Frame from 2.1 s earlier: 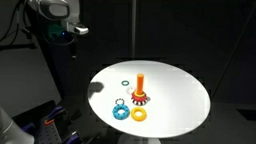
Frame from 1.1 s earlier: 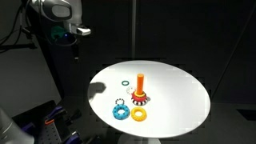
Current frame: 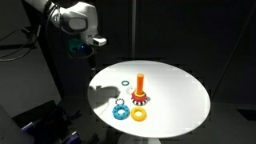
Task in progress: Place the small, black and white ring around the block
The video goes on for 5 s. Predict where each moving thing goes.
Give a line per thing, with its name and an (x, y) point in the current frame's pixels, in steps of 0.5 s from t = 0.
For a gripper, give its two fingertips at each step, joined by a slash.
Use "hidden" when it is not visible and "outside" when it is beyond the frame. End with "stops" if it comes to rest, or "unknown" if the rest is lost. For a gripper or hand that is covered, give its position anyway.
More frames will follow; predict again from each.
gripper: (93, 73)/(90, 66) (97, 79)/(94, 72) (97, 79)/(93, 72) (99, 80)/(96, 73) (106, 83)/(102, 77) (113, 86)/(107, 80) (119, 87)/(111, 82) (121, 88)/(113, 83) (121, 89)/(113, 84) (123, 94)/(115, 88) (127, 97)/(117, 91)

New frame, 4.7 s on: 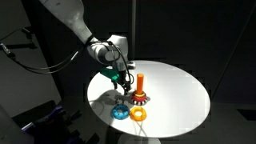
small black and white ring: (120, 102) (120, 102) (120, 102) (120, 102) (120, 102) (121, 99) (123, 92) (126, 86) (130, 79) (134, 74) (138, 74)
gripper: (125, 95)/(116, 90) (126, 98)/(117, 92) (125, 101)/(115, 95) (125, 104)/(115, 98) (124, 105)/(115, 100) (124, 103)/(117, 99) (126, 96)/(119, 91) (129, 89)/(123, 85) (133, 82)/(127, 77) (138, 76)/(131, 72) (142, 76)/(135, 71)

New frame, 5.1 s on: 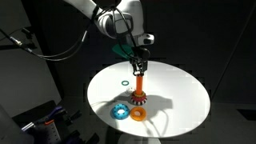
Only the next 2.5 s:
small black and white ring: (138, 74) (138, 76) (140, 76) (141, 75) (140, 76) (139, 88)
gripper: (142, 76)/(136, 72) (142, 79)/(136, 74) (143, 80)/(137, 74) (145, 77)/(139, 72) (143, 80)/(138, 75) (142, 82)/(137, 75)

